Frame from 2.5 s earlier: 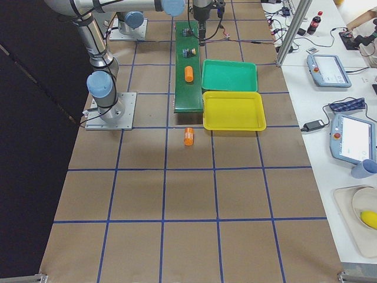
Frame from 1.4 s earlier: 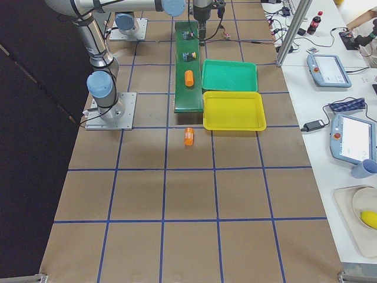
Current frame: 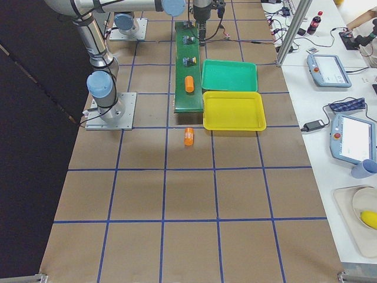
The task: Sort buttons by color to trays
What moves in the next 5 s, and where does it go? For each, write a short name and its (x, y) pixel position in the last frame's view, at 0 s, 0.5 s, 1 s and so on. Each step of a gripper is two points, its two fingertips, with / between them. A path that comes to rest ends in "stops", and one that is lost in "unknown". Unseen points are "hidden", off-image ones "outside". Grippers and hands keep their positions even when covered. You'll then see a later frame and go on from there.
plain orange cylinder: (189, 84) (189, 86) (189, 88) (189, 90) (189, 92) (190, 94) (190, 96) (190, 98) (190, 100) (191, 103) (193, 106)
yellow push button: (189, 61) (189, 63) (189, 65) (190, 67) (190, 69) (190, 70) (190, 72) (190, 73) (190, 75) (200, 78) (218, 84)
green push button: (188, 40) (188, 41) (188, 43) (188, 44) (188, 46) (188, 48) (188, 50) hidden hidden hidden hidden
yellow push button: (189, 25) (189, 26) (189, 27) (189, 29) (189, 30) hidden hidden hidden hidden hidden (189, 39)
robot's left gripper: (195, 16)/(196, 23) outside/(204, 5) outside/(198, 6) (196, 9)/(192, 14) (198, 10)/(193, 15) (199, 10)/(194, 15) (199, 10)/(195, 15) (199, 10)/(197, 12) (200, 8)/(200, 8) (197, 7)/(194, 10) (194, 9)/(189, 13)
robot's right gripper: (203, 34)/(203, 46) (203, 34)/(203, 46) (203, 34)/(203, 46) (203, 34)/(203, 46) (202, 34)/(203, 46) (200, 40)/(200, 52) (188, 55)/(188, 66) (187, 65)/(187, 76) (187, 71)/(187, 78) (192, 71)/(192, 75) (215, 77)/(215, 81)

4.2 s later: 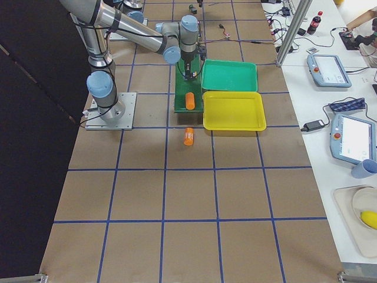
plain orange cylinder: (190, 101) (192, 104) (193, 108) (194, 119) (195, 131) (193, 132) (191, 132) stops
orange cylinder with white print: (188, 136) (188, 136) (188, 136) (183, 138) (179, 140) stops
yellow push button: (190, 75) (208, 81) (225, 87) (226, 103) (227, 119) stops
green push button: hidden hidden hidden hidden (188, 60) (189, 62) (189, 64) (189, 66) (190, 67) (190, 68) (209, 59)
yellow push button: hidden hidden (189, 39) (189, 41) (189, 42) hidden hidden (190, 49) (190, 50) (190, 52) (190, 54)
robot's left gripper: (199, 8)/(198, 8) (195, 7)/(191, 10) (194, 9)/(188, 13) (194, 11)/(191, 14) (198, 6)/(196, 9) (205, 5)/(205, 9) (202, 10)/(202, 14) (193, 17)/(194, 20) (190, 19)/(192, 22) (190, 20)/(192, 24) (195, 11)/(199, 18)
robot's right gripper: (187, 73)/(187, 77) (202, 70)/(202, 74) (222, 88)/(223, 92) (228, 111)/(228, 115) (228, 110)/(229, 121) (219, 88)/(222, 100) (202, 61)/(203, 72) (189, 57)/(190, 67) (186, 63)/(187, 73) (188, 66)/(189, 70) (206, 57)/(207, 61)

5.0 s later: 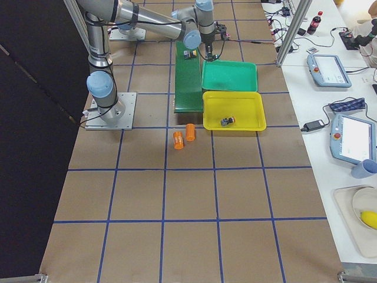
green push button: (211, 58) (215, 63) (219, 68) (222, 72) (222, 72) (222, 72) (222, 72) (222, 72) hidden hidden (222, 72)
yellow push button: (190, 54) (190, 56) (190, 58) (192, 59) (198, 59) (204, 58) (213, 65) (229, 88) (229, 101) (227, 106) (226, 109)
robot's left gripper: (196, 10)/(200, 17) outside outside outside stops
robot's right gripper: (209, 57)/(209, 60) (223, 57)/(224, 62) (219, 51)/(220, 61) (201, 50)/(202, 60) (191, 57)/(192, 67) (195, 60)/(195, 65) (215, 63)/(215, 67) (230, 86)/(231, 92) (229, 100)/(229, 106) (228, 91)/(229, 104) (214, 71)/(216, 83)

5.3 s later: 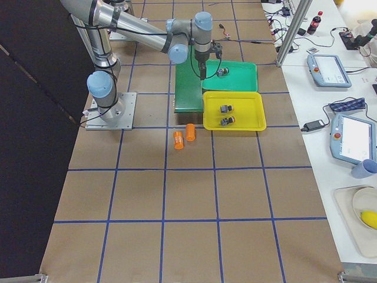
green push button: hidden hidden (191, 45) (191, 46) (191, 48) (191, 49) (191, 51) (192, 53) (192, 55) (192, 57) (192, 58)
robot's right gripper: (200, 68)/(202, 80) (198, 63)/(200, 75) (201, 49)/(203, 62) (200, 47)/(202, 59) (200, 48)/(202, 60) (201, 53)/(204, 65) (202, 56)/(204, 69) (198, 55)/(200, 67) (193, 46)/(193, 57) (189, 47)/(190, 58) (187, 52)/(188, 62)

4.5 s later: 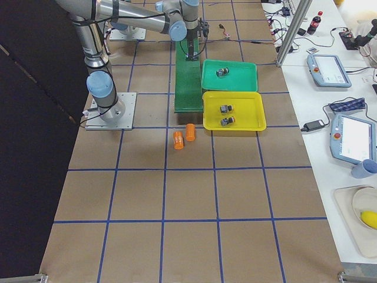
green push button: (192, 57) (192, 58) (192, 59) (194, 61) (195, 63) (209, 66) (223, 69) (227, 77) (229, 83) stops
robot's right gripper: (190, 47)/(190, 58) (187, 52)/(188, 62) (188, 53)/(189, 64) (190, 57)/(191, 67) (194, 63)/(194, 68) (207, 62)/(208, 66) (222, 69)/(223, 73) (229, 76)/(231, 81) (225, 61)/(228, 71) (206, 38)/(208, 50) (198, 35)/(201, 46)

